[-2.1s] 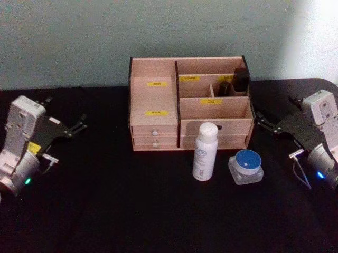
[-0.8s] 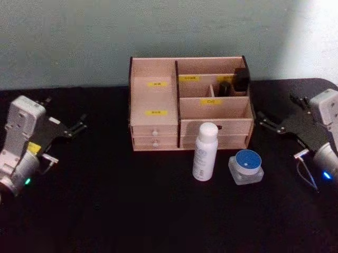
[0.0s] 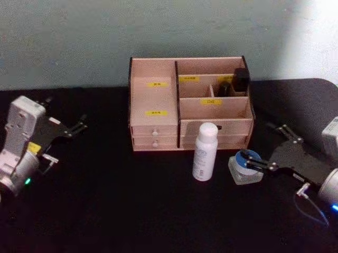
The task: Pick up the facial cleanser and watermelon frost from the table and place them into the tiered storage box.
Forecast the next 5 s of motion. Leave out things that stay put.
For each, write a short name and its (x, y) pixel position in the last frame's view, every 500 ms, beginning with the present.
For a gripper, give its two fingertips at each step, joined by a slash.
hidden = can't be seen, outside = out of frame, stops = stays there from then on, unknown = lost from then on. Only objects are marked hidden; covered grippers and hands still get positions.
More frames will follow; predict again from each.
white cleanser bottle: (205, 152) (205, 152) (205, 152) (205, 152) (205, 152) (205, 152) (205, 152) (205, 151) (204, 136) (205, 93) (208, 68)
robot's right gripper: (243, 150)/(268, 125) (220, 156)/(241, 129) (203, 156)/(221, 131) (193, 155)/(211, 131) (193, 156)/(211, 131) (195, 151)/(208, 134) (196, 150)/(207, 136) (195, 153)/(205, 138) (195, 136)/(205, 121) (196, 85)/(209, 71) (198, 64)/(212, 52)

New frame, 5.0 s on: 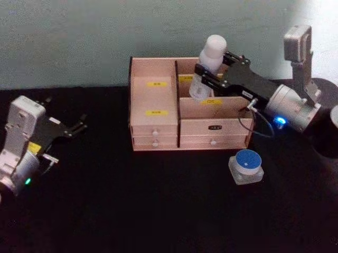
white cleanser bottle: (208, 68) (206, 68) (203, 68) (201, 72) (201, 75) (201, 76) (201, 78) stops
robot's right gripper: (198, 64)/(212, 52) (198, 59)/(212, 48) (194, 61)/(208, 51) (192, 69)/(205, 59) (192, 73)/(205, 64) (192, 73)/(205, 64) (190, 74)/(208, 62) (189, 76)/(210, 60) (202, 75)/(224, 57) (231, 108)/(253, 87) (239, 145)/(259, 125)

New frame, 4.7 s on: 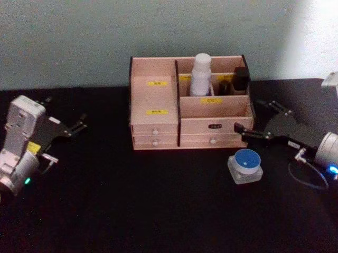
clear cream jar with blue lid: (246, 168) (246, 168) (246, 168) (246, 168) (246, 168) (246, 168) (246, 168) (246, 168) (244, 168) (243, 169) (234, 163)
robot's right gripper: (237, 126)/(258, 104) (237, 154)/(257, 134) (236, 160)/(256, 141) (236, 165)/(256, 145) (239, 169)/(258, 150) (239, 174)/(258, 154) (239, 175)/(258, 154) (239, 174)/(258, 154) (241, 171)/(255, 156) (241, 171)/(255, 157) (235, 169)/(247, 153)

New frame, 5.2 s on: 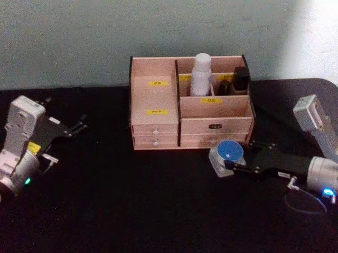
clear cream jar with blue lid: (228, 159) (199, 128) (182, 111) (172, 103) (162, 95) (158, 92) stops
robot's right gripper: (227, 161)/(239, 145) (198, 130)/(209, 112) (173, 108)/(184, 91) (157, 99)/(169, 84) (155, 93)/(168, 79) (156, 92)/(169, 79) (156, 91)/(169, 79) (154, 93)/(171, 77) (154, 93)/(173, 75) (170, 96)/(190, 75) (236, 109)/(261, 89)

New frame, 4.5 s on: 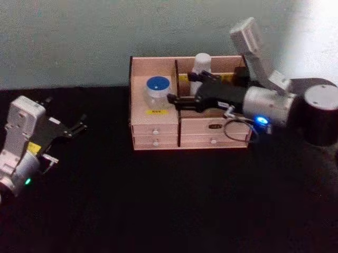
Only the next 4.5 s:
robot's right gripper: (170, 96)/(190, 75) (236, 109)/(261, 89) (286, 113)/(318, 101) (275, 132)/(305, 120) stops

